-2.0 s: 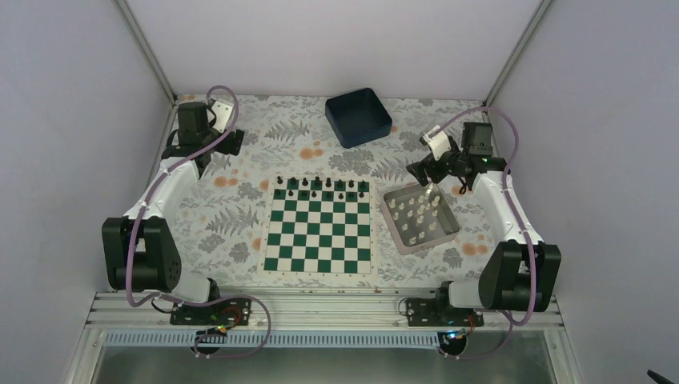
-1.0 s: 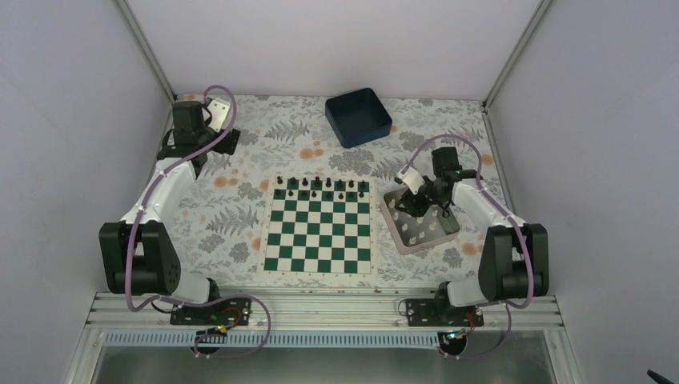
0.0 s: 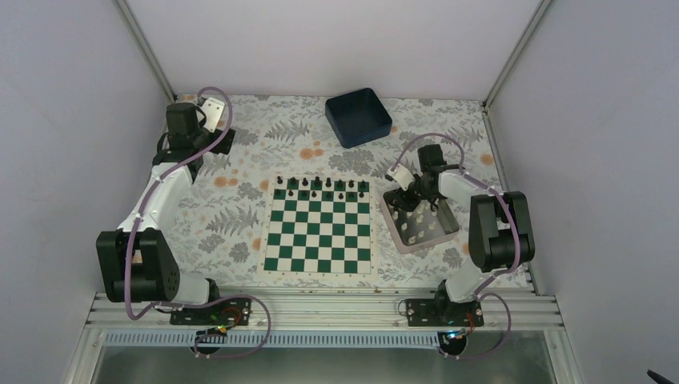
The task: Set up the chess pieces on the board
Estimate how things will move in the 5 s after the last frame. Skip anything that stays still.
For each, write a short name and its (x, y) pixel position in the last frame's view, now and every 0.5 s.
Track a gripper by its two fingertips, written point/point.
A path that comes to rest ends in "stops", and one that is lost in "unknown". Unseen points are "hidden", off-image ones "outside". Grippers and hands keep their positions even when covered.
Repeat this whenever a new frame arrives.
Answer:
white chess piece: hidden (393, 203) (394, 199) hidden hidden hidden hidden hidden (337, 266) hidden hidden
robot's right gripper: (390, 203)/(396, 197) (391, 197)/(392, 196) (394, 186)/(395, 185) (350, 211)/(351, 210) (339, 251)/(339, 249) (335, 264)/(335, 262) (334, 266)/(334, 263) (335, 268)/(335, 258) (336, 248)/(338, 235) (335, 270)/(334, 257) (336, 269)/(336, 262)

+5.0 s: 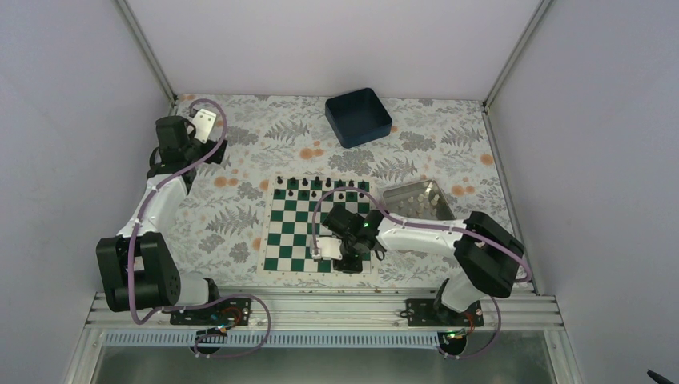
robot's right gripper: (336, 269)/(336, 263) (336, 266)/(336, 264) (337, 267)/(337, 258) (349, 235)/(352, 222) (401, 202)/(408, 192) (401, 196)/(407, 187) (400, 201)/(406, 192) (399, 201)/(403, 195) (401, 202)/(401, 201) (376, 175)/(377, 173) (295, 207)/(295, 206)

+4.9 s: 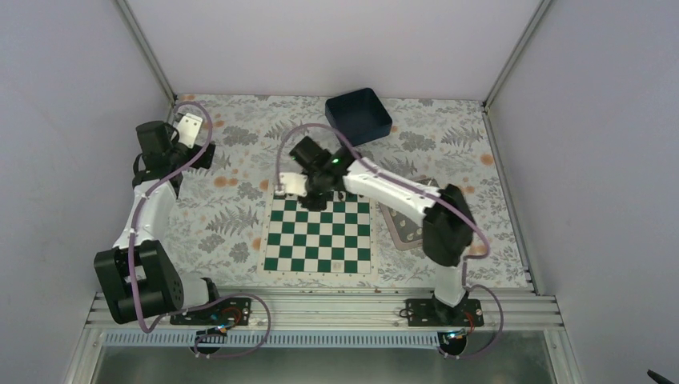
robot's left gripper: (179, 130)/(213, 143) (174, 136)/(208, 149) (170, 139)/(204, 152) (171, 141)/(205, 154) (171, 141)/(204, 154) (171, 142)/(204, 154) (170, 142)/(203, 154) (171, 145)/(204, 156) (172, 143)/(205, 154) stops
robot's right gripper: (301, 201)/(301, 199) (269, 237)/(269, 236) (271, 249)/(271, 247) (272, 255)/(271, 253) (272, 253)/(271, 252) (272, 252)/(272, 250) (272, 252)/(272, 249) (271, 241)/(270, 227) (362, 154)/(369, 141) (418, 191)/(428, 182) (419, 192)/(427, 185)

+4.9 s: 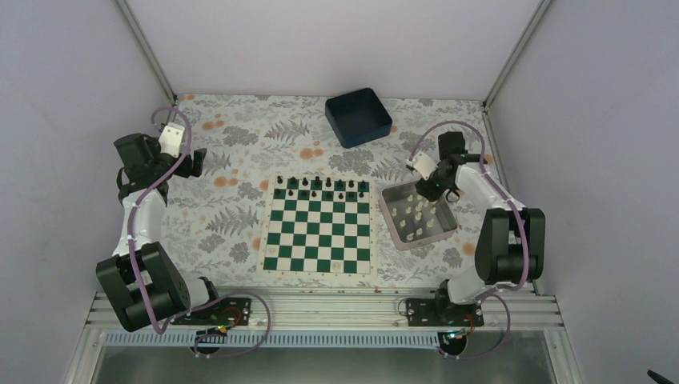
robot's right gripper: (419, 192)/(428, 184) (420, 191)/(425, 186) (418, 195)/(423, 190) (419, 195)/(421, 193) (420, 176)/(421, 175) (330, 178)/(330, 177) (295, 256)/(294, 254) (285, 266)/(285, 265) (278, 263)/(278, 262) stops

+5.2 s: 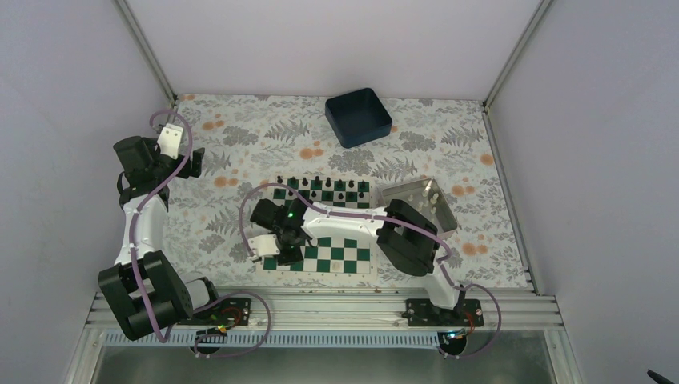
robot's right gripper: (280, 259)/(279, 258) (282, 261)/(281, 259) (282, 262)/(281, 260) (283, 265)/(281, 257) (302, 205)/(303, 193) (408, 173)/(415, 165) (415, 204)/(422, 196) (419, 207)/(426, 200) (419, 207)/(424, 201) (419, 206)/(422, 203) (420, 199)/(422, 197)

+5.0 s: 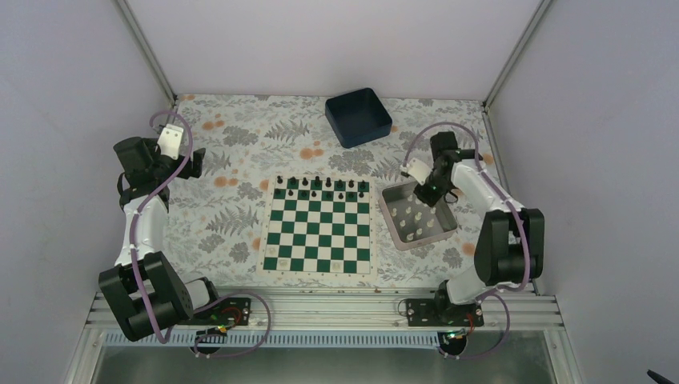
robot's right gripper: (420, 197)/(422, 195) (352, 199)/(353, 197) (319, 250)/(319, 248) (323, 266)/(322, 264) (322, 265)/(322, 263) (318, 262)/(317, 260) (308, 259)/(308, 256) (316, 261)/(316, 258) (323, 264)/(322, 262) (323, 266)/(322, 261) (324, 267)/(323, 255)

